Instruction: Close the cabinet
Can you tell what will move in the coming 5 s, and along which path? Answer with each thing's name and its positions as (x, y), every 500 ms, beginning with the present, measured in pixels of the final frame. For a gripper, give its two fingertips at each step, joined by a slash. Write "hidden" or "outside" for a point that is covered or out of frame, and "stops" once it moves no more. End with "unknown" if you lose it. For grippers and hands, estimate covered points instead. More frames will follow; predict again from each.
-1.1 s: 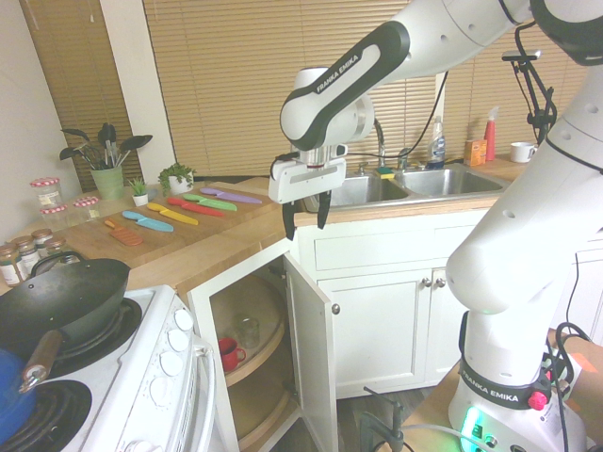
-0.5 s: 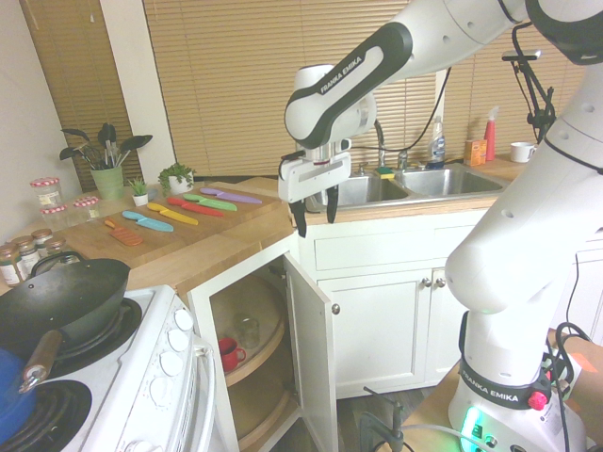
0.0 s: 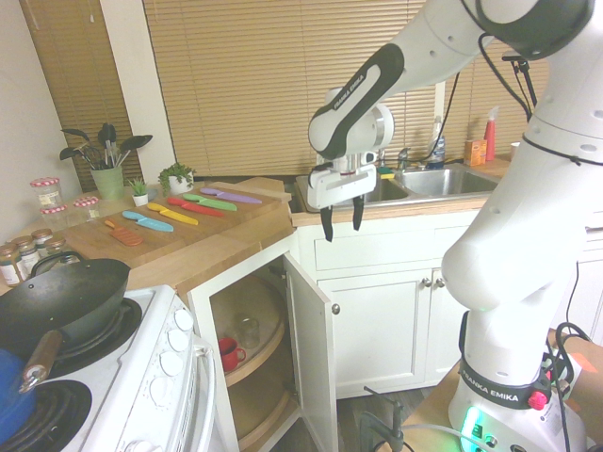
white cabinet door with round knob: (314, 356) (314, 356) (314, 356) (314, 356) (314, 356) (314, 356) (314, 356) (314, 356) (313, 357) (311, 358) (293, 359)
robot gripper: (330, 241)/(357, 230) (331, 262)/(357, 254) (328, 278)/(355, 270) (333, 289)/(359, 280) (330, 298)/(354, 289) (324, 296)/(347, 288) (328, 294)/(343, 288) (332, 291)/(339, 288) (329, 294)/(333, 291) (322, 299)/(326, 297) (293, 305)/(296, 303)

